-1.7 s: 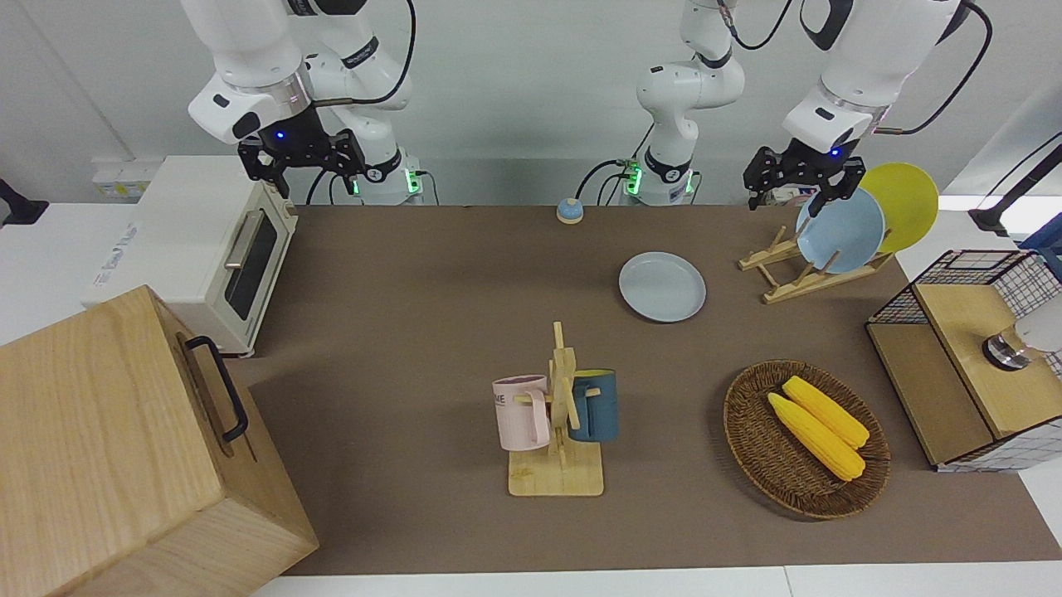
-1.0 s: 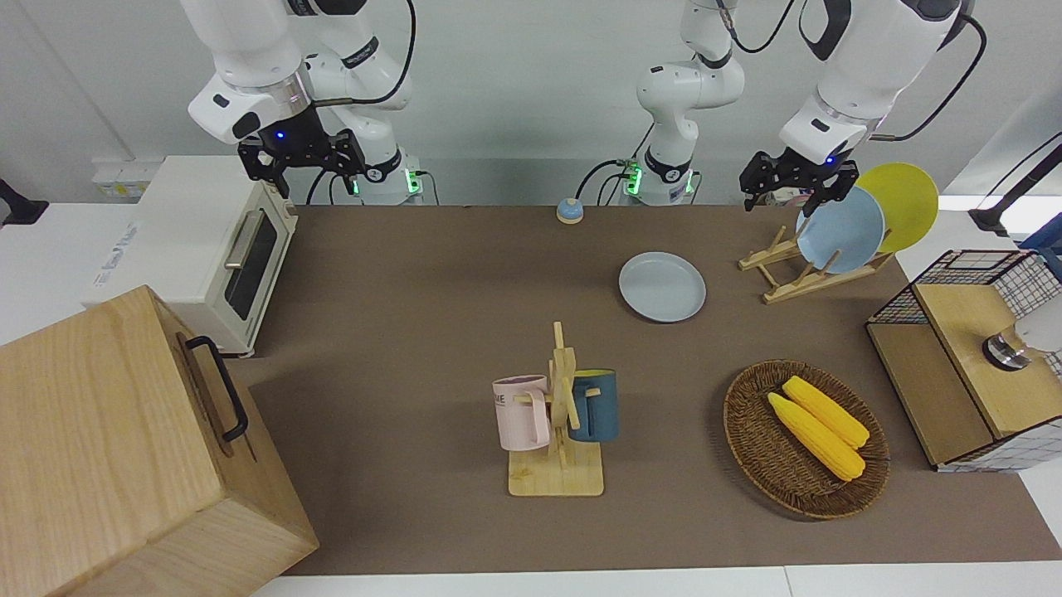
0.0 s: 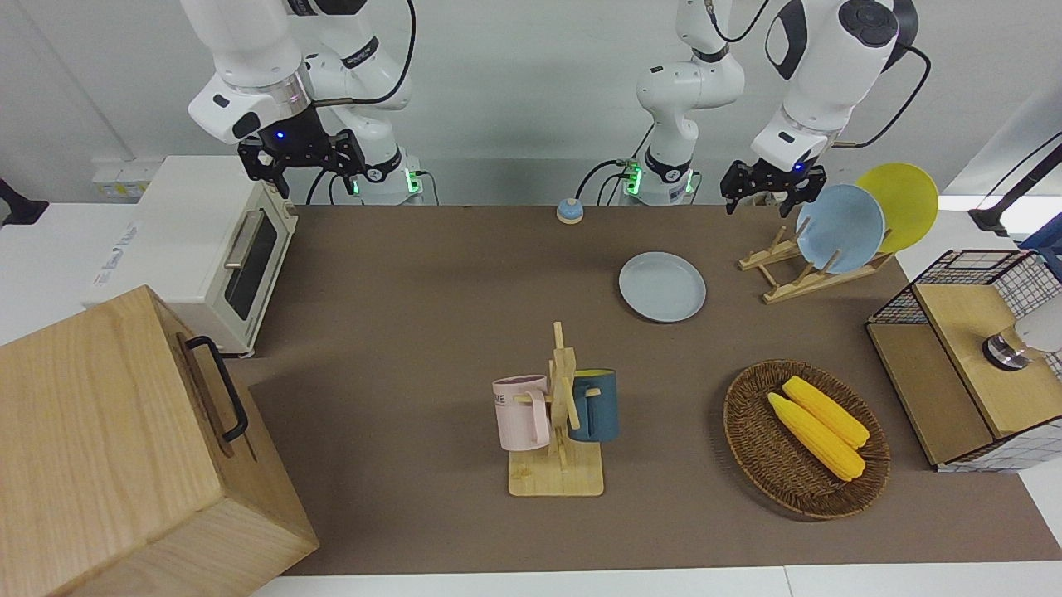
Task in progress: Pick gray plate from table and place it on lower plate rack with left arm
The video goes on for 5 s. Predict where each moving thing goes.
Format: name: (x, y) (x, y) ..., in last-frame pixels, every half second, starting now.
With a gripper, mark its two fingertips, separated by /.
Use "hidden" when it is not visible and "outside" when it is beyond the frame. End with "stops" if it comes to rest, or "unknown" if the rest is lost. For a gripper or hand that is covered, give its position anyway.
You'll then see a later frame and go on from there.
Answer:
gray plate: (662, 287) (662, 287) (662, 287) (662, 287) (663, 287) (665, 287) (667, 287) (668, 288) (670, 289) (683, 257) (698, 244)
right gripper: (730, 212)/(783, 217) (718, 231)/(768, 235) (704, 253)/(751, 254) (690, 273)/(733, 272) (689, 281)/(723, 279) (696, 283)/(708, 281) (701, 283)/(706, 281) (705, 281)/(710, 280) (709, 280)/(714, 279) (725, 250)/(730, 248) (743, 235)/(748, 234)

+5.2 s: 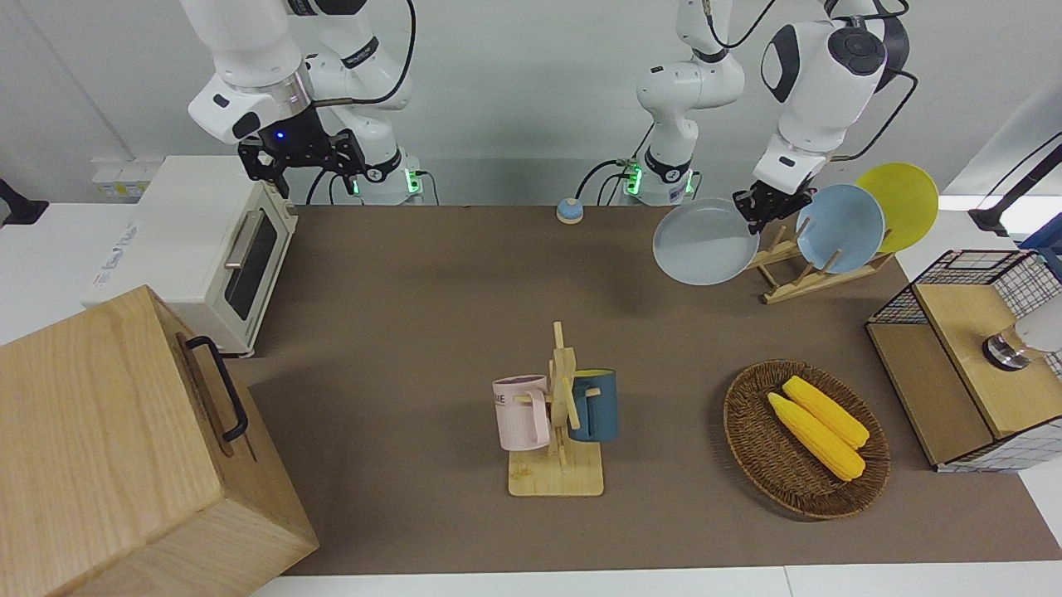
gray plate: (705, 242) (743, 234) (780, 227) (808, 224) (802, 239) (793, 254) stops
right gripper: (750, 232)/(755, 231) (786, 218)/(791, 216) (822, 204)/(827, 201) (849, 196)/(854, 192) (836, 212)/(841, 209) (823, 228)/(831, 223) (816, 233)/(836, 221) (808, 235)/(836, 220) (783, 235)/(825, 220) (758, 234)/(814, 219) (737, 229)/(792, 219)

